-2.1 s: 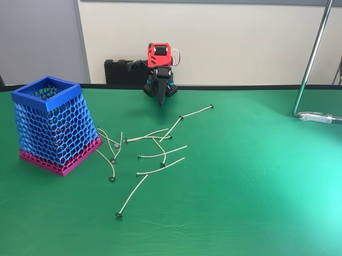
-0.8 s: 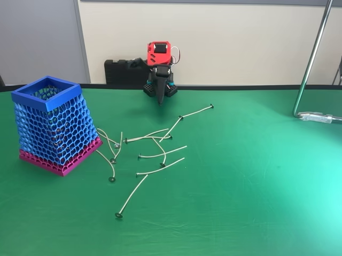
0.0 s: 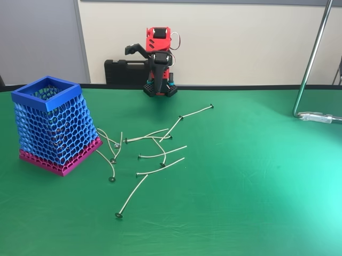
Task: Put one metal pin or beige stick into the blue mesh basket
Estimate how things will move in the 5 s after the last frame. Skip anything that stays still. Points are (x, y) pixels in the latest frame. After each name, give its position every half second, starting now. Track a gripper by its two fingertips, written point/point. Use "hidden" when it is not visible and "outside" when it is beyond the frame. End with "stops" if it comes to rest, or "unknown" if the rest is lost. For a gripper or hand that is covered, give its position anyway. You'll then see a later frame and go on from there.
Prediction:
gripper: (159, 95)/(159, 95) (156, 91)/(156, 91) (153, 89)/(153, 89) (161, 96)/(161, 96) (164, 102)/(164, 102) (165, 107)/(165, 107) (165, 116)/(165, 116) (163, 118)/(163, 118) (162, 122)/(164, 122) (163, 126)/(171, 125) (163, 130)/(171, 128)

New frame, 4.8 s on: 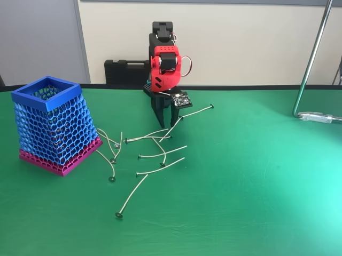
beige wick with metal tab: (149, 138) (149, 138) (149, 138) (148, 138) (156, 141) (151, 142) (149, 142) stops
gripper: (163, 128)/(172, 127) (165, 132)/(173, 130) (166, 135)/(173, 133) (166, 137)/(173, 136) (166, 138)/(168, 137) (167, 138)/(167, 138) (167, 138)/(167, 138) (168, 132)/(168, 132) (165, 121)/(165, 121) (152, 116)/(153, 116) (143, 120)/(144, 121)

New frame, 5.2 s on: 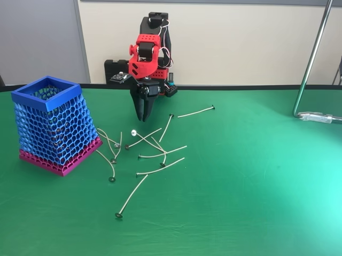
gripper: (141, 121)/(144, 123) (137, 121)/(142, 123) (134, 123)/(139, 124) (128, 125)/(132, 126) (129, 129)/(133, 131) (129, 131)/(133, 132) (129, 131)/(134, 132) (130, 132)/(134, 133) stops

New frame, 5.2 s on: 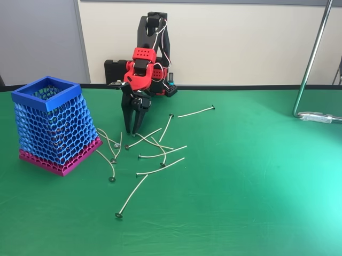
gripper: (129, 134)/(133, 135) (131, 135)/(135, 136) (131, 135)/(135, 136) (131, 134)/(131, 134) (129, 132)/(129, 132) (128, 129)/(128, 129) (132, 130)/(137, 131) stops

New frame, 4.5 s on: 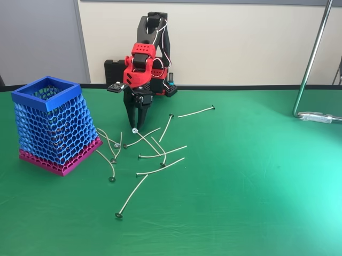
gripper: (133, 129)/(138, 130) (133, 130)/(137, 131) (131, 130)/(134, 131) (131, 130)/(131, 130) (131, 128)/(135, 130) (127, 129)/(132, 131) (126, 130)/(132, 132) (129, 131)/(137, 132) (122, 125)/(132, 126) (121, 129)/(131, 130) (120, 134)/(131, 134)

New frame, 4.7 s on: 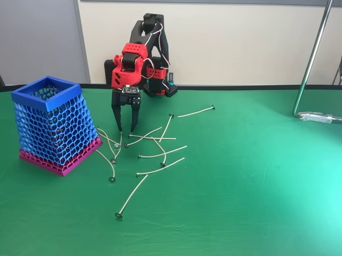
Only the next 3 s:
gripper: (121, 132)/(131, 132) (121, 134)/(131, 135) (123, 136)/(134, 137) (123, 136)/(132, 137) (123, 136)/(129, 137) (125, 138)/(129, 138) (125, 137)/(125, 137)

